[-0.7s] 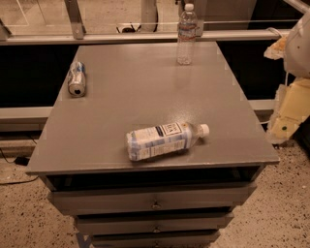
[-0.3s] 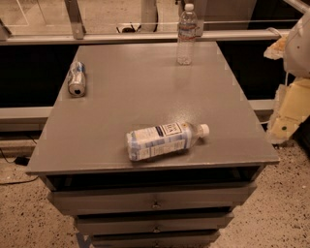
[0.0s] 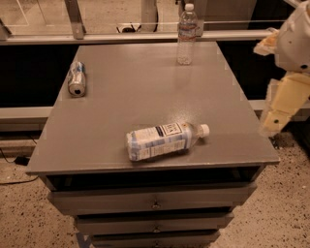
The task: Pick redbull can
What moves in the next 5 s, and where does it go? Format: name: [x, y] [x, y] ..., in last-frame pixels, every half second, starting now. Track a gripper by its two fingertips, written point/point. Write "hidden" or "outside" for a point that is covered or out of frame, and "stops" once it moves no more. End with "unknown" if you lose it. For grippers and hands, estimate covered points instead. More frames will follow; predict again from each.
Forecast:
robot gripper: [255, 50]/[266, 135] [210, 42]/[229, 118] [180, 34]/[202, 106] [164, 28]/[187, 100] [147, 29]/[179, 98] [124, 31]/[165, 95] [102, 39]/[150, 92] [85, 42]/[138, 86] [71, 45]/[127, 81] [60, 51]/[119, 79] [55, 60]/[114, 80]

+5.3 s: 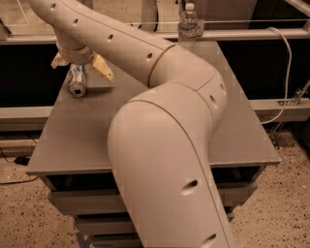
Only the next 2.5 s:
silver and blue Red Bull can: [77, 79] [78, 80] [80, 80] [81, 73] [82, 66] [82, 61]
robot gripper: [52, 66]/[112, 81] [55, 74]/[109, 84] [65, 83]/[103, 88] [67, 74]/[98, 81] [70, 65]/[93, 75] [71, 59]/[90, 71]

